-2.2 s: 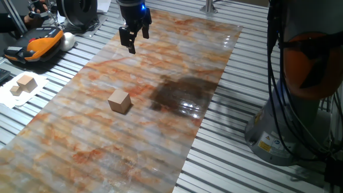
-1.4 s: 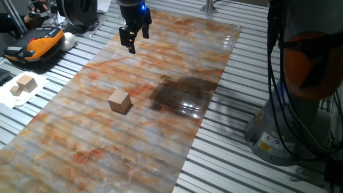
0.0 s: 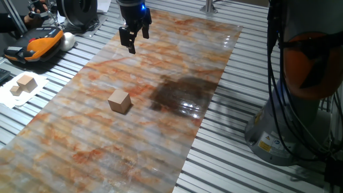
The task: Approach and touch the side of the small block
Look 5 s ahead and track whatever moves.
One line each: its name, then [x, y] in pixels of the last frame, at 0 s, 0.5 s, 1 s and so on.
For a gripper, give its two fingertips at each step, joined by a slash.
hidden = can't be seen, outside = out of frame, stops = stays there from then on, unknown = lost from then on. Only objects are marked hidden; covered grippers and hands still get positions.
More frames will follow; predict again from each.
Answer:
gripper: [133, 52]/[146, 38] [134, 52]/[145, 41] [139, 50]/[143, 46] [141, 48]/[141, 48] stops

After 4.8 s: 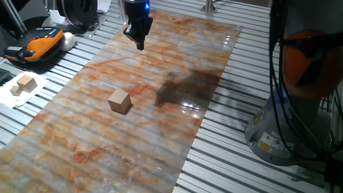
gripper: [141, 49]/[141, 49] [141, 49]/[141, 49] [133, 59]/[133, 59] [130, 75]/[130, 75] [129, 88]/[129, 88] [129, 95]/[129, 95] [128, 99]/[128, 99] stops

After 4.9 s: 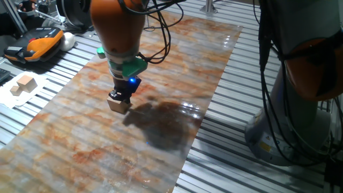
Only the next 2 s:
gripper: [126, 101]/[126, 101] [125, 100]/[125, 100] [127, 100]/[127, 100] [129, 93]/[129, 93] [131, 81]/[131, 81]

